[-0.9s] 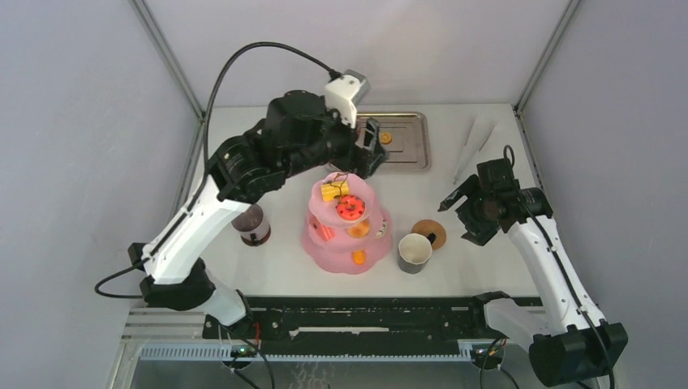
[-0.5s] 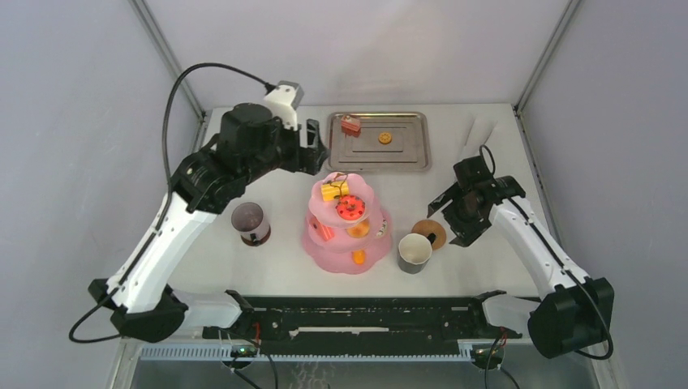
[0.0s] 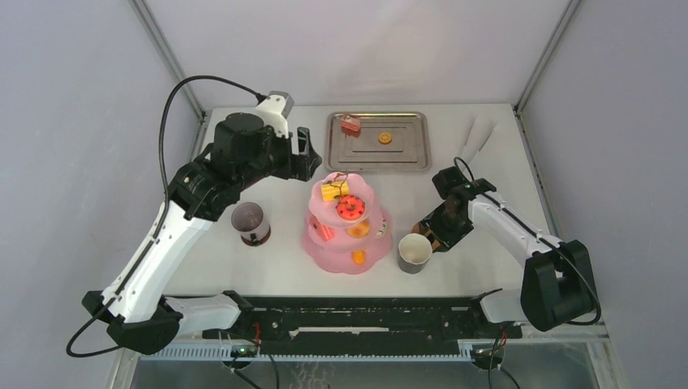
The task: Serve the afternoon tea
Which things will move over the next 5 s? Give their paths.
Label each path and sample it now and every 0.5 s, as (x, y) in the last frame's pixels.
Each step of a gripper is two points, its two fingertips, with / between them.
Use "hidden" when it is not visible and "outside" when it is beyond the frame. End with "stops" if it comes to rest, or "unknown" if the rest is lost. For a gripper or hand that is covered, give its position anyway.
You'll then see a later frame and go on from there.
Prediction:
dark mug with white interior: (415, 253) (416, 255) (429, 237) (438, 224) stops
robot's left gripper: (292, 152)/(320, 158) (297, 156)/(323, 162) (299, 159)/(324, 166) (299, 166)/(324, 173) (288, 163)/(314, 168) (288, 163)/(314, 169) (290, 166)/(316, 172) (291, 167)/(316, 173) (291, 167)/(317, 173) (288, 166)/(314, 171) (223, 153)/(259, 148)
robot's right gripper: (422, 237)/(434, 250) (429, 245)/(431, 248) (447, 235)/(448, 239) (458, 226)/(457, 229) (453, 226)/(453, 229) (449, 232)/(449, 235) (448, 227)/(448, 232) (449, 218)/(449, 224) (450, 213)/(451, 221) (471, 199)/(474, 209) (521, 141)/(539, 156)

